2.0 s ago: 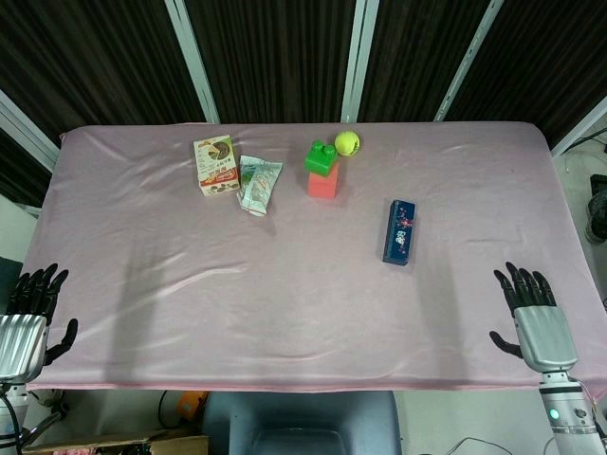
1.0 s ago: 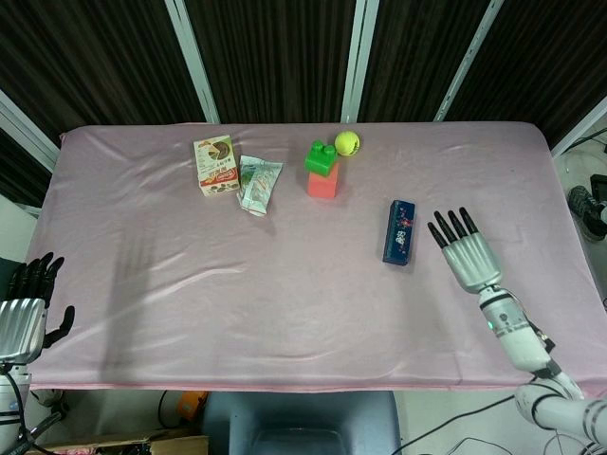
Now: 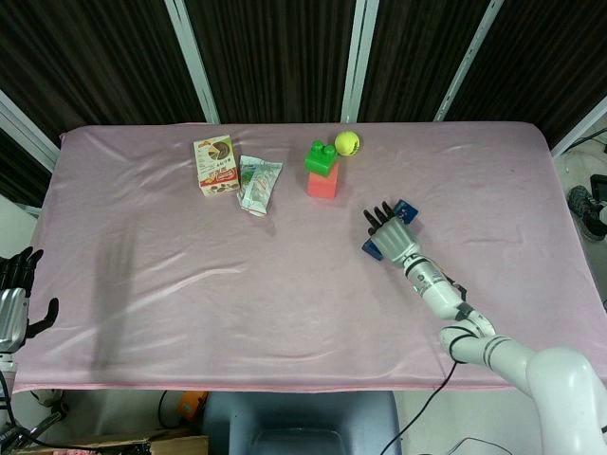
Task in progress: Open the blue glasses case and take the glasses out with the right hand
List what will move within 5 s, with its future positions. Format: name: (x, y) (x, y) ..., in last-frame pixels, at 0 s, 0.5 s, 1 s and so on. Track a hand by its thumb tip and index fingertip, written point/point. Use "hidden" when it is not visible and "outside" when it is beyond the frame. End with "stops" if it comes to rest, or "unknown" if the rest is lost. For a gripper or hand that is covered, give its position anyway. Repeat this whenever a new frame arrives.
blue glasses case: (390, 230) (388, 235) (398, 255) (399, 259) (396, 260) stops
left robot hand: (55, 300)/(42, 250) (54, 301)/(41, 251) (58, 302)/(46, 253) (63, 304)/(54, 254) (66, 304)/(58, 255) (68, 305)/(60, 256) stops
right robot hand: (387, 246)/(369, 231) (384, 251)/(366, 234) (390, 268)/(376, 246) (391, 270)/(379, 244) (390, 268)/(377, 234) (397, 268)/(384, 235) (413, 273)/(399, 246) (408, 267)/(398, 244) (409, 266)/(402, 244) (409, 260)/(402, 245) (411, 259)/(403, 245)

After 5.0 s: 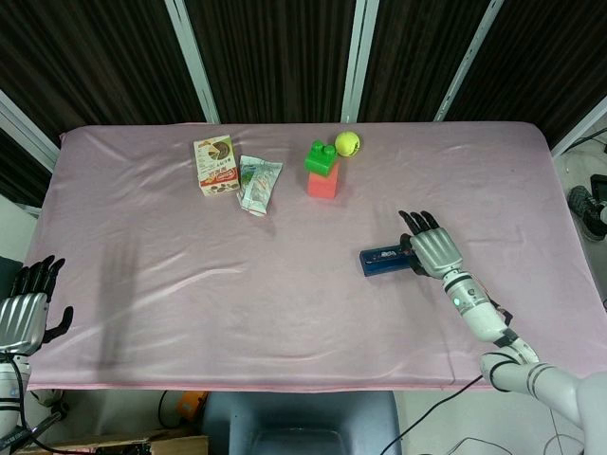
blue glasses case: (395, 258) (390, 247) (389, 246) (388, 246) (373, 253) (361, 282) (384, 293) (395, 285) stops
thin-framed glasses: hidden (392, 259) (392, 259) (392, 259) (378, 265) (377, 282) (391, 282) (392, 270) stops
right robot hand: (411, 259)/(403, 245) (396, 233)/(387, 214) (380, 250)/(369, 226) (380, 279)/(366, 258) (369, 297)/(354, 274) (396, 329)/(376, 307) (432, 310)/(416, 291) (414, 274)/(403, 255) (411, 268)/(399, 249) (408, 261)/(397, 241) (402, 264)/(393, 248)

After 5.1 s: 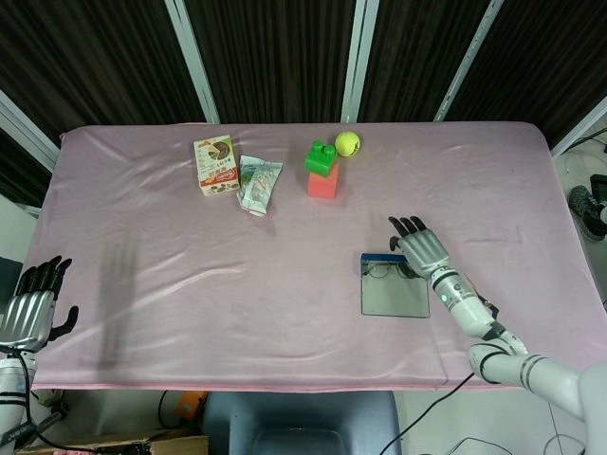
blue glasses case: (395, 285) (395, 285) (395, 285) (391, 277) (387, 273) (388, 266) (398, 250) (414, 246) (420, 245) stops
thin-framed glasses: (392, 270) (392, 270) (391, 270) (385, 263) (381, 262) (381, 282) (383, 289) stops
right robot hand: (400, 264)/(393, 249) (400, 264)/(395, 253) (399, 264)/(395, 253) (391, 256)/(387, 245) (388, 254)/(383, 243) (393, 246)/(390, 236) (407, 232)/(405, 222) (423, 232)/(422, 211) (416, 254)/(411, 221) (395, 281)/(389, 262) (392, 289)/(389, 279)

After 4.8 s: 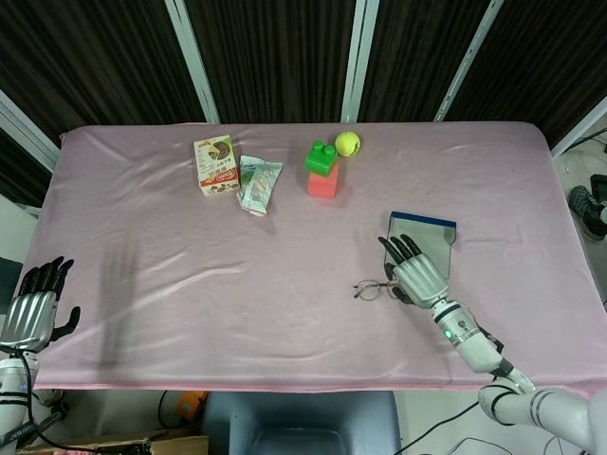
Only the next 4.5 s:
thin-framed glasses: (383, 289) (383, 289) (383, 288) (384, 287) (383, 287) (373, 284) (322, 276) (297, 275) (286, 276) (286, 276)
left robot hand: (77, 308)/(73, 261) (77, 308)/(73, 261) (76, 308)/(72, 261) (76, 308)/(72, 261) (76, 308)/(72, 261) (76, 308)/(73, 261) (74, 308)/(70, 261) (75, 309)/(70, 262) (72, 308)/(67, 260) (68, 305)/(62, 256)
right robot hand: (394, 289)/(390, 278) (389, 288)/(387, 281) (387, 288)/(385, 281) (384, 287)/(382, 280) (382, 286)/(381, 280) (373, 285)/(372, 279) (322, 277)/(321, 271) (295, 276)/(293, 269) (318, 281)/(310, 259) (371, 286)/(352, 245)

